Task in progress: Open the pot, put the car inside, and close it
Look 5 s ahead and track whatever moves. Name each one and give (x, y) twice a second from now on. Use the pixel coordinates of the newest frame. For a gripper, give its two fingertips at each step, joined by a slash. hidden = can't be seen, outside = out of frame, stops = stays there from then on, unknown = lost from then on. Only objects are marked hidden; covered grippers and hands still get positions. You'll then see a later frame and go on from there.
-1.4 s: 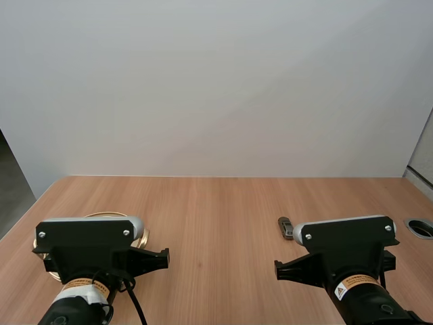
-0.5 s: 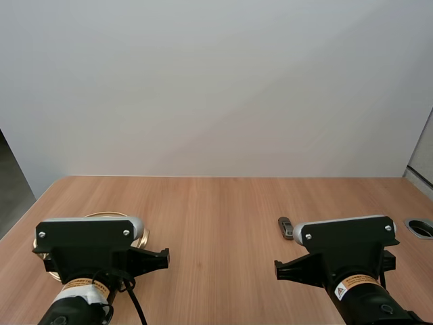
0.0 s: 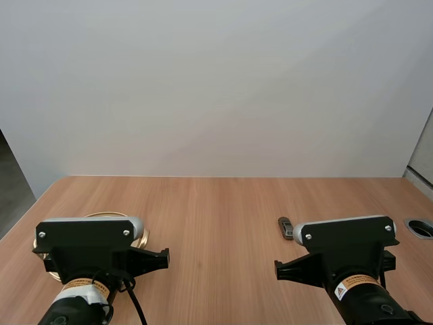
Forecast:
gold pot lid with black knob: (92, 246) (92, 246) (92, 246) (92, 246) (92, 246) (92, 246) (92, 246) (93, 246) (95, 241) (98, 236) (102, 190)
robot's left gripper: (127, 230)/(127, 230) (125, 226)/(125, 226) (34, 101)/(34, 101) (13, 73)/(13, 73) (64, 142)/(85, 156) (76, 169)/(106, 186) (59, 195)/(93, 203) (73, 222)/(105, 229) (76, 228)/(107, 234) (87, 236)/(100, 238) (100, 183)/(113, 184)
robot's right gripper: (316, 241)/(316, 241) (317, 239)/(317, 239) (374, 150)/(374, 150) (339, 193)/(339, 193) (320, 208)/(320, 208) (317, 214)/(317, 214) (317, 214)/(317, 214) (316, 213)/(316, 213) (316, 214)/(316, 214) (316, 214)/(316, 214) (324, 209)/(324, 209)

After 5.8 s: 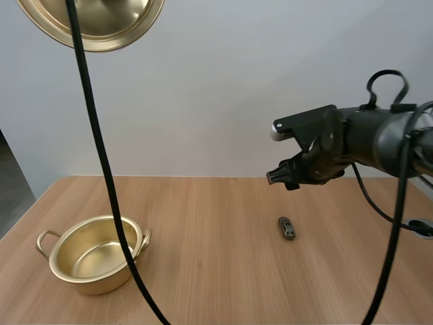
gold pot lid with black knob: (90, 0) (86, 0) (86, 0) (85, 0) (83, 0) hidden hidden hidden hidden hidden (93, 186)
small dark toy car: (286, 228) (286, 228) (286, 228) (287, 227) (258, 188) (160, 205) (72, 238) (82, 262) hidden hidden (91, 268)
robot's left gripper: outside outside outside outside outside outside outside outside outside (33, 50)/(58, 53) (83, 174)/(99, 174)
robot's right gripper: (287, 182)/(316, 174) (280, 212)/(306, 205) (279, 224)/(302, 217) (280, 234)/(296, 227) (262, 198)/(274, 192) (161, 174)/(171, 164) (74, 249)/(83, 235) (90, 264)/(97, 249) (96, 247)/(101, 239) (158, 147)/(158, 147) (260, 70)/(260, 70)

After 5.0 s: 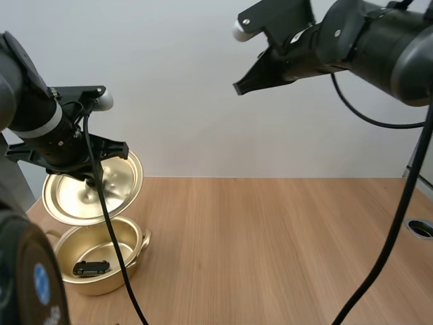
gold pot lid with black knob: (93, 186) (95, 214) (97, 242) stops
robot's left gripper: (83, 174)/(99, 174) (90, 221)/(105, 221) (90, 232)/(104, 232) (86, 237)/(109, 237) (60, 156)/(102, 154) (57, 69)/(114, 67) (108, 121)/(163, 115) (118, 205)/(160, 199) (103, 229)/(146, 231) (102, 229)/(145, 230) (106, 230)/(141, 233)
robot's right gripper: (260, 70)/(260, 70) (275, 60)/(275, 60) (274, 64)/(274, 64) (274, 67)/(274, 67) (276, 66)/(276, 66) (284, 33)/(284, 33) (313, 83)/(313, 83) (315, 164)/(315, 164) (301, 232)/(301, 232) (298, 239)/(298, 239) (297, 241)/(297, 241)

